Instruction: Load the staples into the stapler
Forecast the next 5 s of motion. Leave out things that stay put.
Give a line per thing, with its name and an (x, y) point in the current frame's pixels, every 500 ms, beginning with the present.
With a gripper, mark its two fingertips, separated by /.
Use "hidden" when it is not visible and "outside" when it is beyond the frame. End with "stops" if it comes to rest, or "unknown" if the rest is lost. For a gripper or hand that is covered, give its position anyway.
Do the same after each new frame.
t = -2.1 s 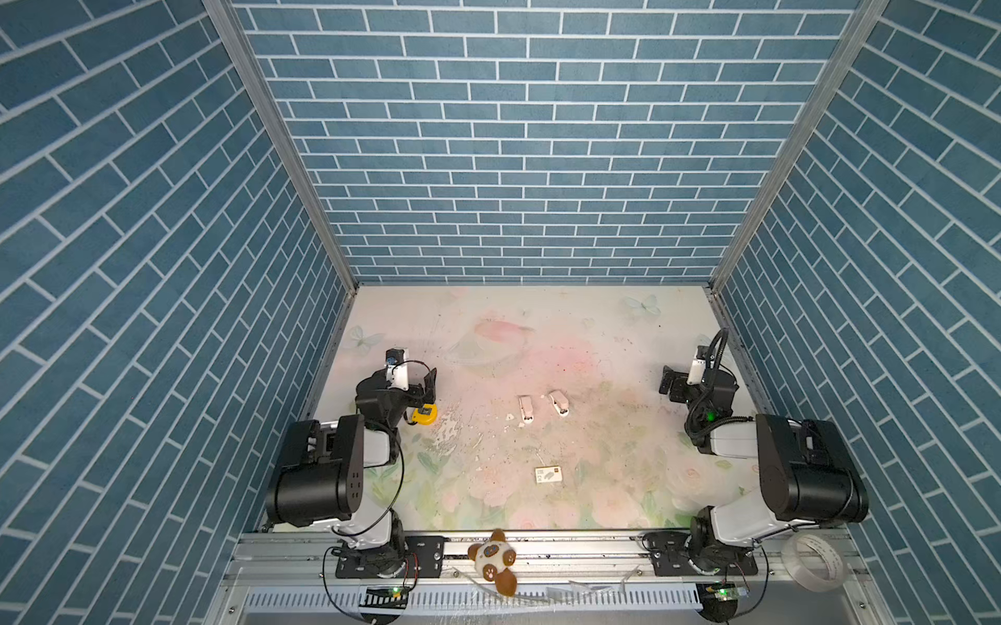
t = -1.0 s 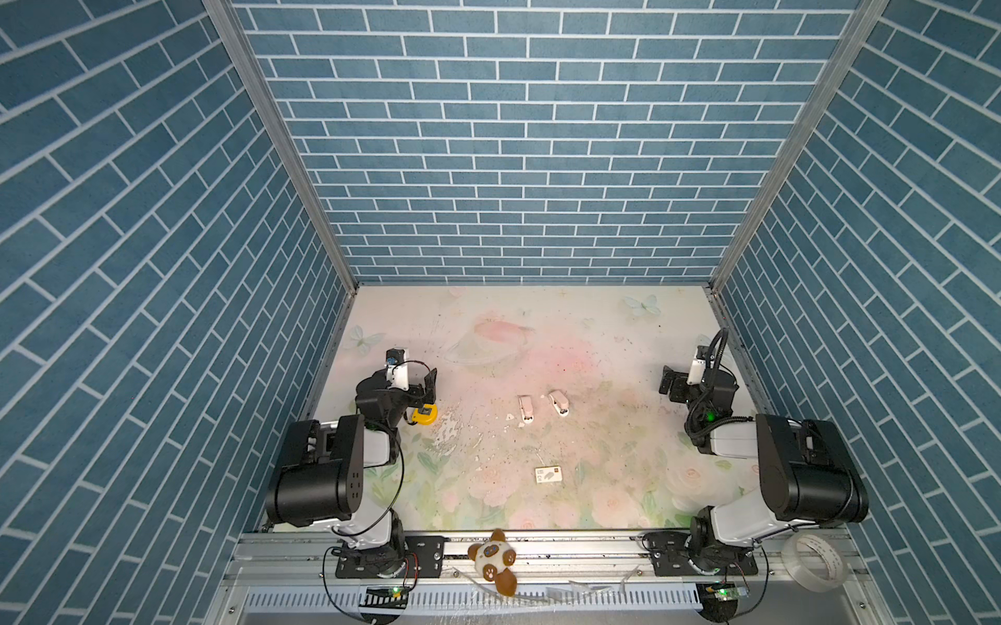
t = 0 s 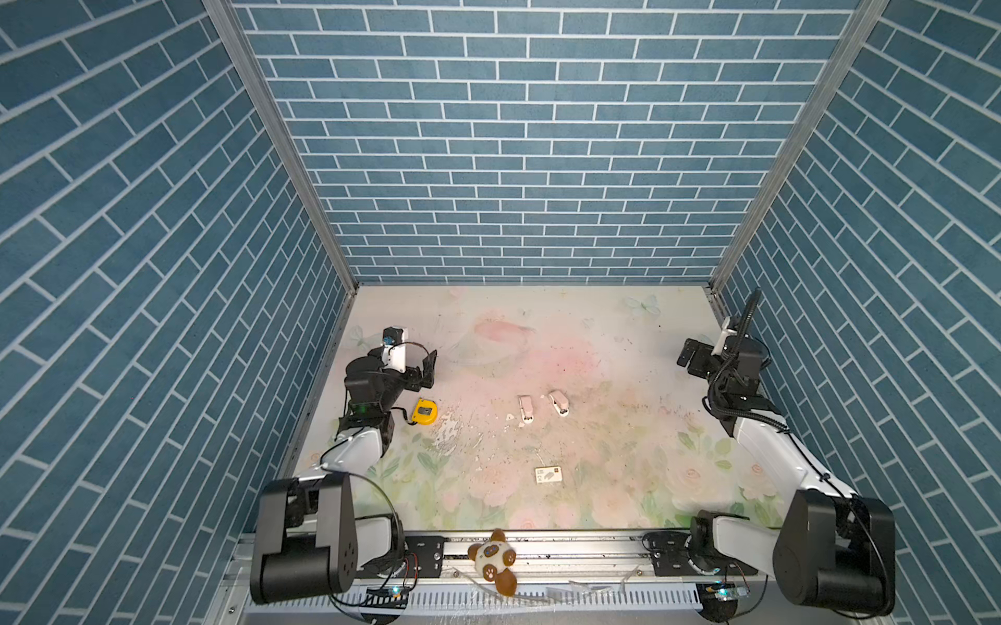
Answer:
robot's left gripper: (398, 344)/(436, 352) (425, 336)/(457, 363) (505, 415)/(514, 452) (536, 454)/(538, 481) (542, 462)/(544, 488) stops
robot's right gripper: (687, 341)/(727, 354) (638, 379)/(661, 391) (590, 440)/(602, 448) (585, 458)/(594, 465) (580, 461)/(587, 467) (571, 467)/(577, 472) (565, 468)/(570, 472) (558, 468)/(562, 471) stops

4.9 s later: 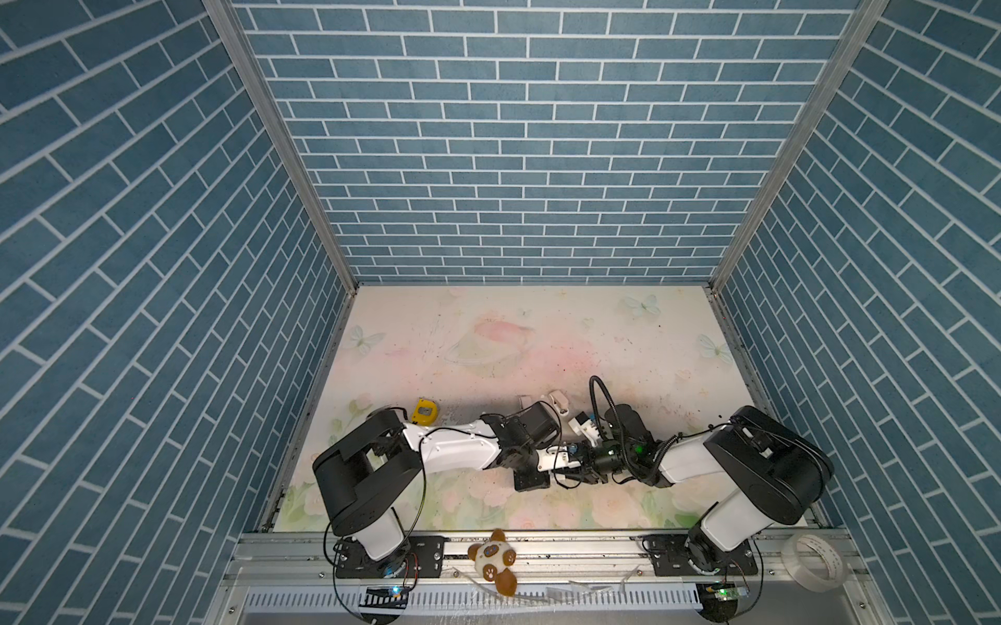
white staple box sleeve: (552, 473) (552, 473) (552, 473) (552, 473) (552, 473) (552, 473) (554, 473) (558, 472) (563, 472) (567, 472) (573, 472)
robot's right gripper: (551, 470)/(557, 474) (553, 468)/(561, 472) (557, 469)/(563, 473) (559, 472)/(563, 474) (561, 473)/(562, 474) (560, 473)/(562, 473) (564, 471)/(564, 471) (568, 472)/(568, 472) (571, 472)/(571, 472) (575, 473)/(575, 473) (582, 473)/(582, 473)

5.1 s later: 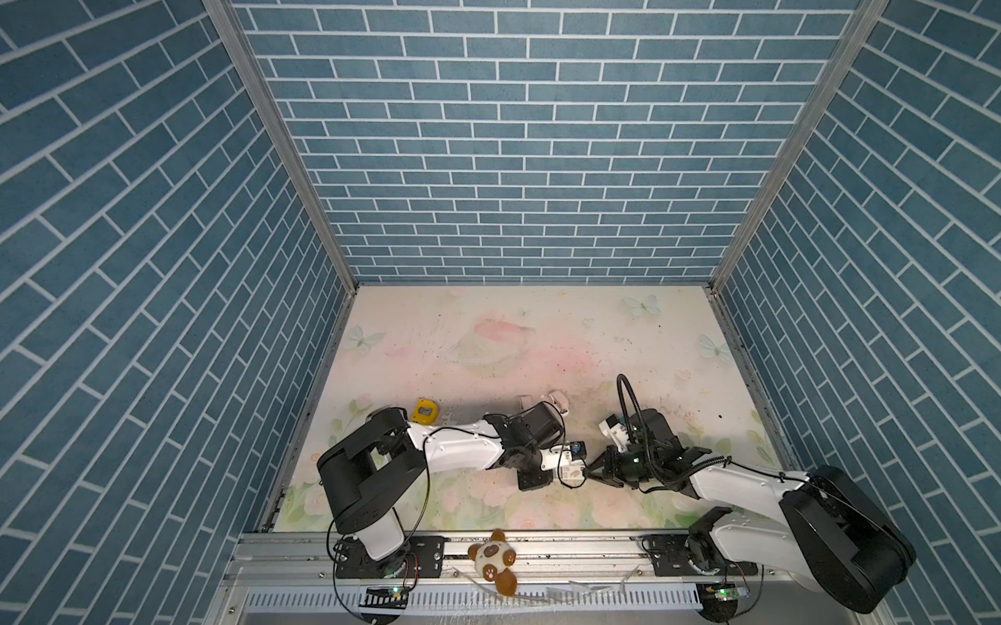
robot's left gripper: (548, 470)/(550, 482) (548, 470)/(550, 481) (548, 469)/(550, 482) (548, 463)/(552, 487) (548, 461)/(552, 489) (549, 461)/(551, 491) (549, 460)/(552, 491) (549, 458)/(552, 490) (547, 452)/(551, 491) (536, 439)/(544, 480) (531, 370)/(538, 409)
robot's right gripper: (584, 473)/(584, 473) (590, 474)/(590, 474) (596, 474)/(596, 474) (594, 471)/(600, 474) (592, 458)/(599, 461) (579, 437)/(581, 438) (569, 441)/(571, 442) (565, 451)/(567, 452) (565, 456)/(568, 458) (576, 434)/(582, 436) (588, 428)/(594, 430)

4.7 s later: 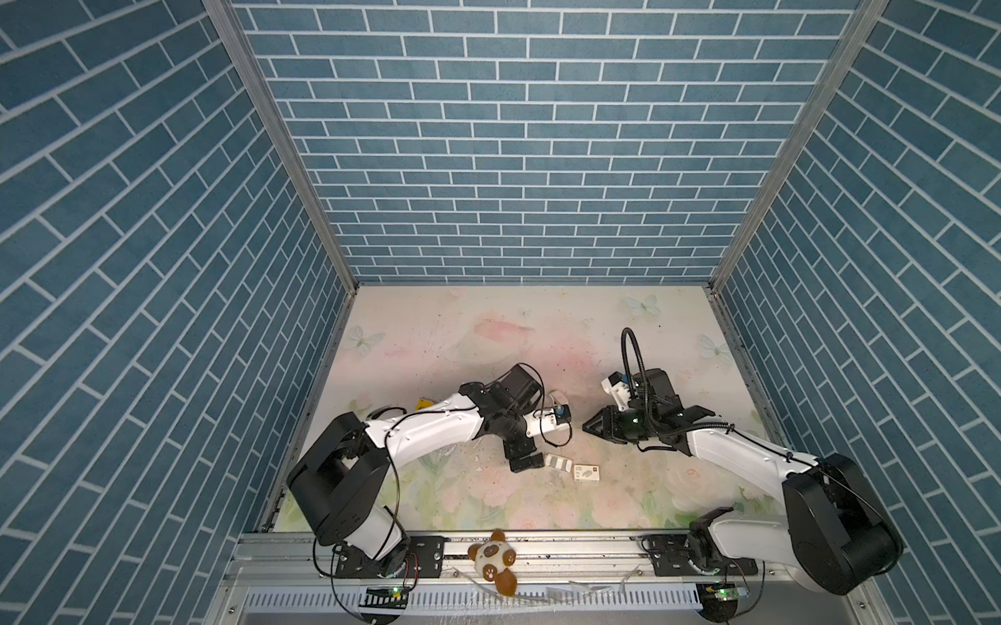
small pink stapler: hidden (526, 409) (526, 409) (526, 409) (526, 410) (526, 410) (527, 411) (530, 407) (533, 403) (540, 414) (548, 426)
robot's left gripper: (533, 425)/(541, 465) (534, 367)/(533, 401) (534, 376)/(522, 409) (537, 387)/(522, 413) (536, 399)/(524, 416) (533, 400)/(524, 416) (536, 404)/(529, 417) (534, 407)/(530, 415) (538, 393)/(537, 403) (542, 418)/(541, 428) (551, 419)/(551, 430)
robot's right gripper: (583, 428)/(589, 430) (591, 430)/(597, 431) (599, 440)/(605, 442) (599, 441)/(606, 443) (599, 443)/(605, 446) (600, 442)/(605, 444) (600, 444)/(605, 446) (600, 445)/(605, 447) (592, 428)/(597, 430) (565, 415)/(570, 416) (560, 424)/(564, 425)

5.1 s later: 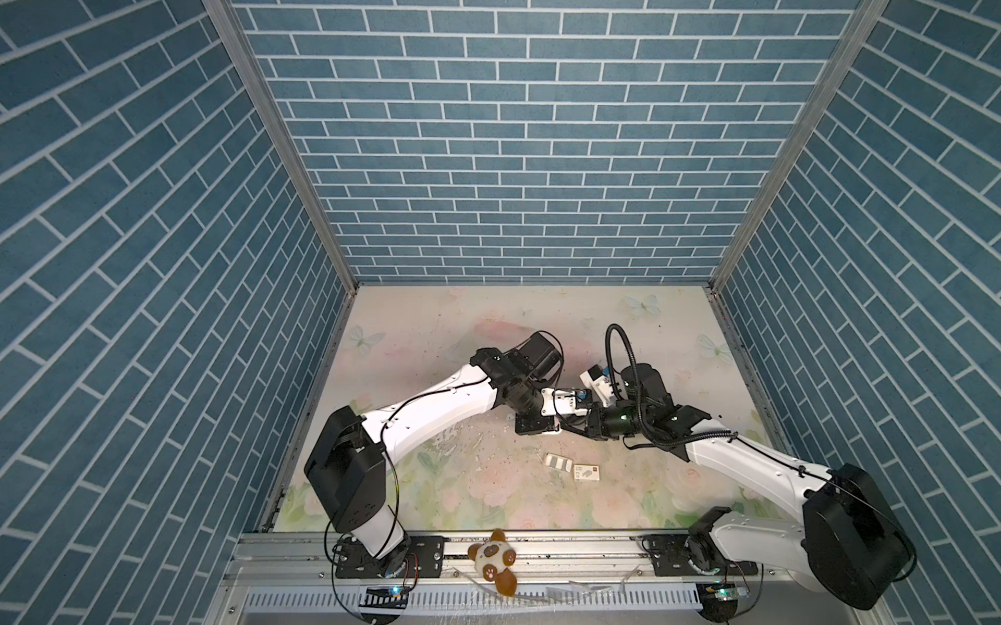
small pink stapler: (549, 428) (552, 428) (554, 425) (554, 421) (552, 412) (558, 415) (563, 418) (565, 419) (577, 418) (596, 416) (616, 414)
robot's left gripper: (552, 419)/(552, 430) (558, 417)/(559, 428) (569, 408)/(571, 419) (568, 406)/(569, 416) (566, 394)/(567, 403) (575, 398)/(576, 405) (577, 396)/(577, 402) (572, 392)/(575, 401) (557, 380)/(563, 408) (530, 376)/(541, 411) (528, 375)/(539, 410)
robot's right gripper: (561, 425)/(565, 427) (562, 430)/(565, 431) (561, 429)/(564, 430) (565, 430)/(572, 432) (572, 426)/(577, 421) (561, 416)/(565, 410) (554, 412)/(556, 408) (553, 413)/(555, 410) (562, 409)/(567, 408) (598, 408)/(606, 407) (610, 413)/(619, 411)

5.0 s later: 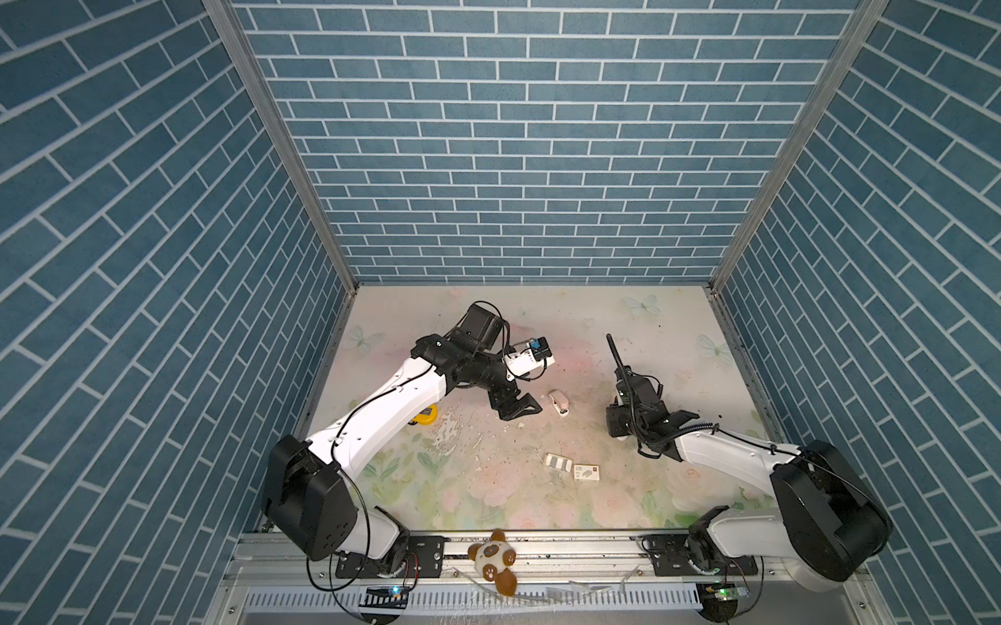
robot's left gripper: (528, 375)/(539, 410) (529, 378)/(539, 412) (531, 381)/(541, 416) (534, 381)/(542, 419) (544, 374)/(550, 412) (568, 372)/(563, 406) (573, 395)/(558, 421) (569, 396)/(558, 412) stops
robot's right gripper: (610, 412)/(619, 411) (609, 413)/(618, 412) (605, 411)/(619, 410) (610, 403)/(628, 402) (616, 403)/(634, 402) (627, 390)/(645, 389) (643, 411)/(660, 412) stops

